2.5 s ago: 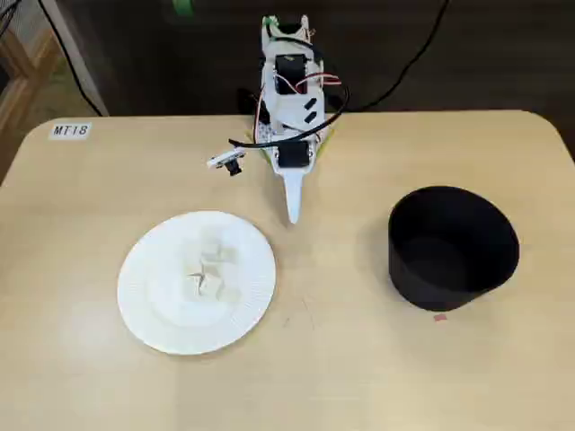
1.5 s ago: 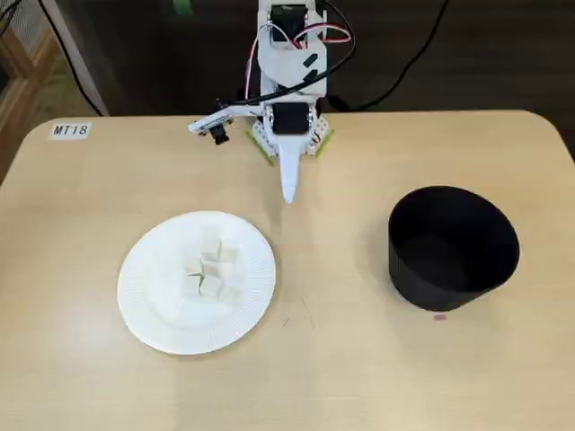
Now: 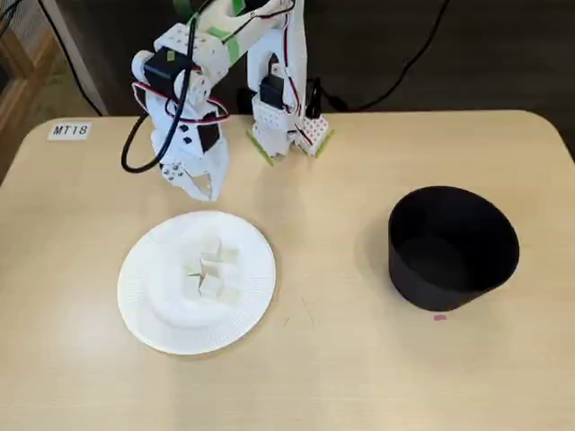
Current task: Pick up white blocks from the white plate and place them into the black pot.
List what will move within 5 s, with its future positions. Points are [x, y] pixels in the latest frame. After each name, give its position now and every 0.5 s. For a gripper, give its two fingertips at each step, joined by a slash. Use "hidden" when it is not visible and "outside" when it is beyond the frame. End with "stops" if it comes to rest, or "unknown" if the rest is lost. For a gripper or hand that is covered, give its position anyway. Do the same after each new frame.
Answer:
white block: [210, 249] [210, 249] [210, 249] [210, 249] [210, 249] [210, 249] [210, 249] [183, 236] [344, 184] [414, 216] [449, 271]
white robot gripper: [214, 200]/[208, 199] [222, 205]/[196, 207] [227, 215]/[193, 218] [226, 236]/[194, 239] [229, 244]/[197, 246] [229, 250]/[197, 249] [225, 253]/[198, 251] [199, 236]/[171, 237] [355, 190]/[335, 190] [433, 202]/[407, 199] [479, 230]/[444, 224]

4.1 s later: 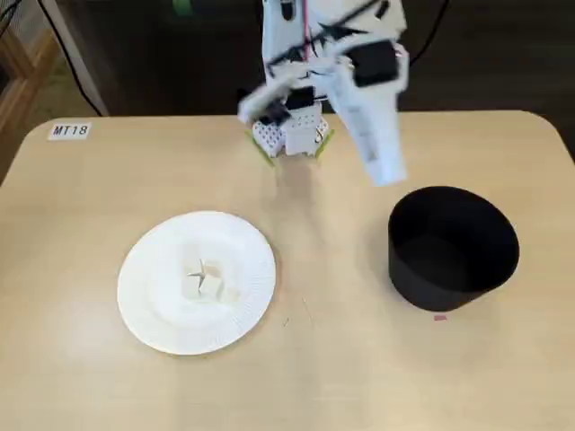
white block: [385, 172] [421, 227] [456, 282] [417, 270] stops
white robot gripper: [395, 180]/[378, 180] [442, 208]/[415, 204] [489, 236]/[451, 229] [329, 250]/[327, 245] [269, 246]/[267, 242] [251, 235]/[248, 231] [221, 244]/[226, 232] [206, 280]/[220, 255] [206, 296]/[218, 268] [207, 312]/[216, 280] [201, 301]/[210, 277]

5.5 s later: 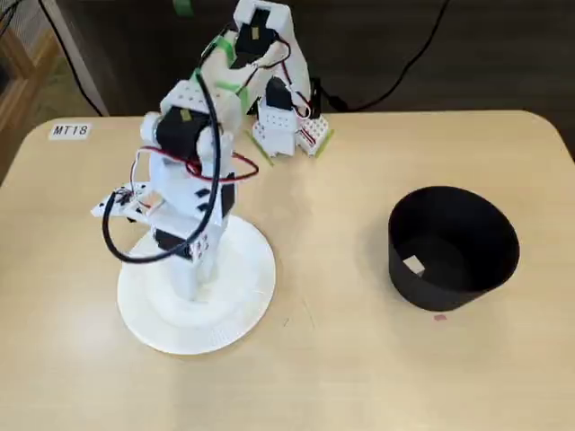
white block: [187, 285] [358, 218] [387, 238] [417, 258] [434, 270] stops
white block: hidden [193, 267] [193, 267] [193, 267] [193, 267] [193, 267] [193, 267] [193, 267] [194, 267] [194, 268] [173, 266]
white robot gripper: [186, 299]/[196, 275] [374, 232]/[365, 212] [394, 229]/[387, 215] [414, 226]/[410, 218] [373, 221]/[370, 217] [242, 212]/[238, 211] [209, 214]/[187, 220] [209, 233]/[172, 247] [213, 255]/[176, 269] [208, 265]/[182, 273] [188, 262]/[162, 273]

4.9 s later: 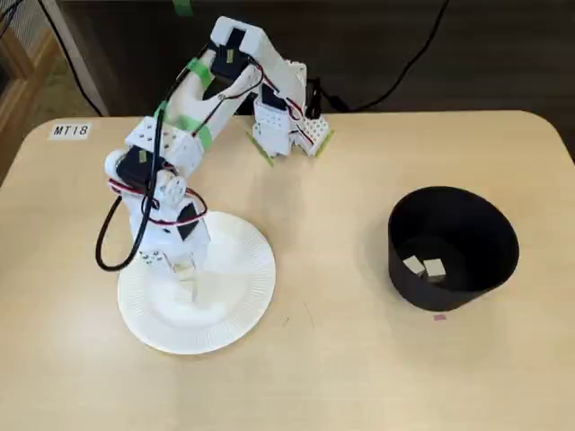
white block: [184, 271] [200, 244] [443, 218] [465, 215] [453, 238] [441, 261] stops
white robot gripper: [199, 268]/[173, 277] [216, 241]/[188, 254] [463, 228]/[434, 225] [475, 222]/[450, 209] [440, 230]/[427, 221] [406, 239]/[403, 233] [244, 249]/[244, 242] [176, 259]/[180, 249] [161, 300]/[179, 267] [169, 323]/[184, 279] [176, 311]/[186, 281]

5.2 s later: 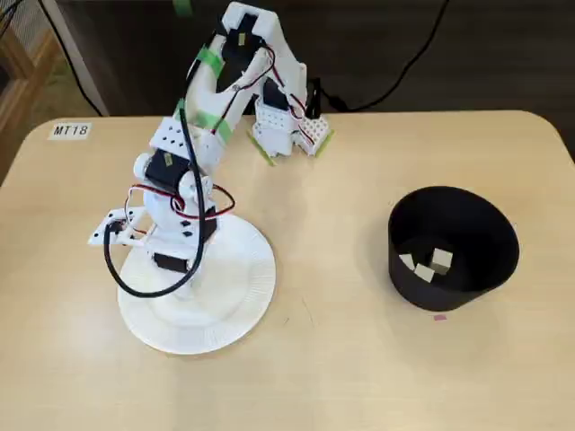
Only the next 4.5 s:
white block: [184, 290] [258, 232] [332, 173] [445, 190] [450, 203] [444, 254] [443, 278] stops
white robot gripper: [178, 304]/[186, 281] [258, 235]/[257, 220] [338, 166]/[329, 159] [460, 186]/[434, 180] [464, 201]/[438, 196] [438, 211]/[425, 208] [339, 144]/[337, 140] [293, 140]/[292, 135] [298, 188]/[298, 184] [295, 213]/[295, 209]

